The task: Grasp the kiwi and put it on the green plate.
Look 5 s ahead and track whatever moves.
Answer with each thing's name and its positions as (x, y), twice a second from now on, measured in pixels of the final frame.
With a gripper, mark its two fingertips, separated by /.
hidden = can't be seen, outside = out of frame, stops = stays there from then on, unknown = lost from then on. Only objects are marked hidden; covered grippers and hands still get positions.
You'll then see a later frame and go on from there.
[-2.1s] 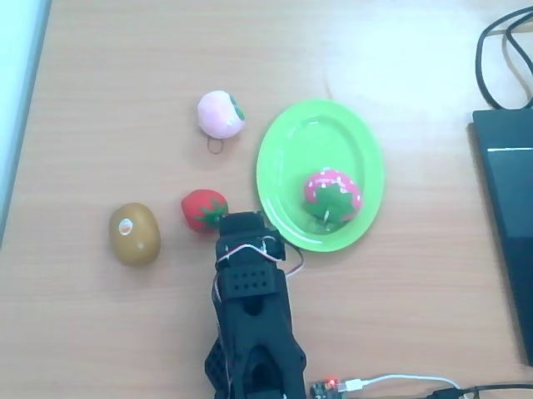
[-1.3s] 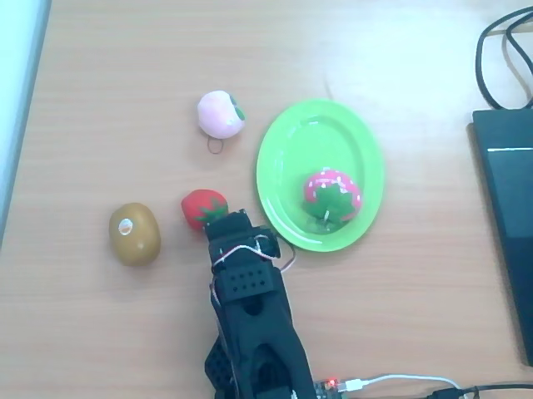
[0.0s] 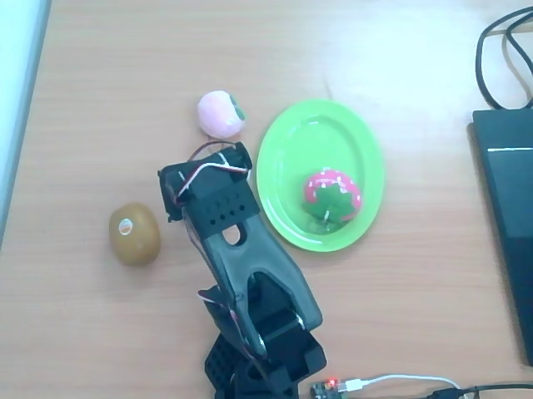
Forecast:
brown kiwi: (135, 234) (135, 234) (135, 234) (135, 234) (135, 234) (135, 234) (138, 233) (142, 232) (145, 232) (141, 217) (130, 180)
gripper: (207, 211)/(200, 212) (201, 207)/(144, 224) (198, 226)/(147, 243) (177, 223)/(119, 236) (173, 224)/(116, 230) (174, 228)/(117, 233) (175, 232)/(121, 238) (177, 237)/(125, 243) (176, 237)/(130, 242) (175, 236)/(133, 237) (156, 204)/(113, 199)

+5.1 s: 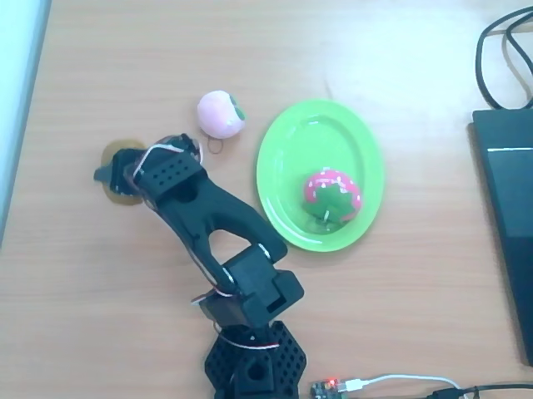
brown kiwi: (127, 172) (167, 130) (199, 115) hidden hidden (314, 135) (320, 136) (316, 133) (310, 131) stops
gripper: (155, 192)/(112, 185) (186, 149)/(145, 131) (237, 132)/(208, 102) (277, 148)/(258, 116) (303, 161)/(291, 128) (314, 162)/(305, 130) (318, 162)/(311, 131) (316, 160)/(306, 124) (315, 163)/(303, 118) (304, 156)/(291, 107) (269, 143)/(261, 123)

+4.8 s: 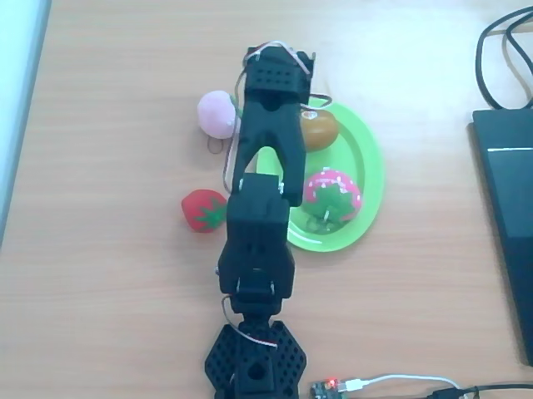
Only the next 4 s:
gripper: (283, 146)/(270, 104) (258, 139)/(258, 138) (238, 153)/(238, 153) (233, 192)/(233, 192) (239, 218)/(239, 217) (241, 240)/(241, 239) (248, 253)/(248, 253) stops

